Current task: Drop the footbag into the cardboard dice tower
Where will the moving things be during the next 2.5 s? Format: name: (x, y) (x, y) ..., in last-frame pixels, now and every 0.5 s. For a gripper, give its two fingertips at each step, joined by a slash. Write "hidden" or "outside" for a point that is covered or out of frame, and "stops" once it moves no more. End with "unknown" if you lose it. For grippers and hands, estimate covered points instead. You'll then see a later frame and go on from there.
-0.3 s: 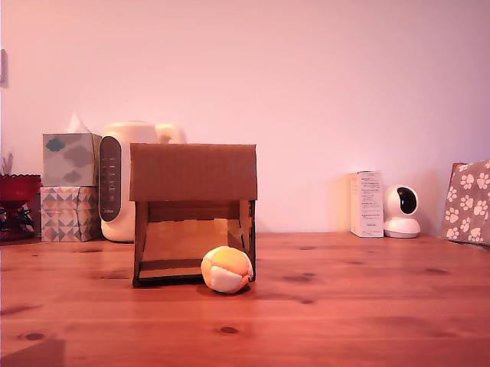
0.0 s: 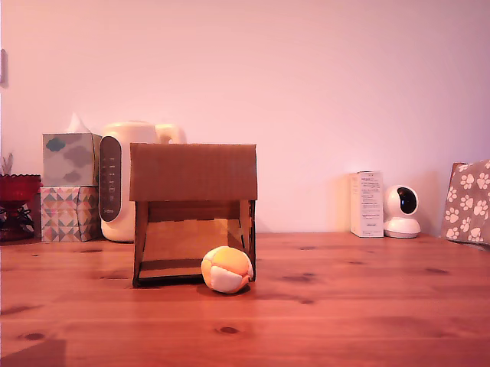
gripper: outside outside outside (65, 103)/(66, 103) (140, 172)/(141, 172) (186, 192)/(195, 188)

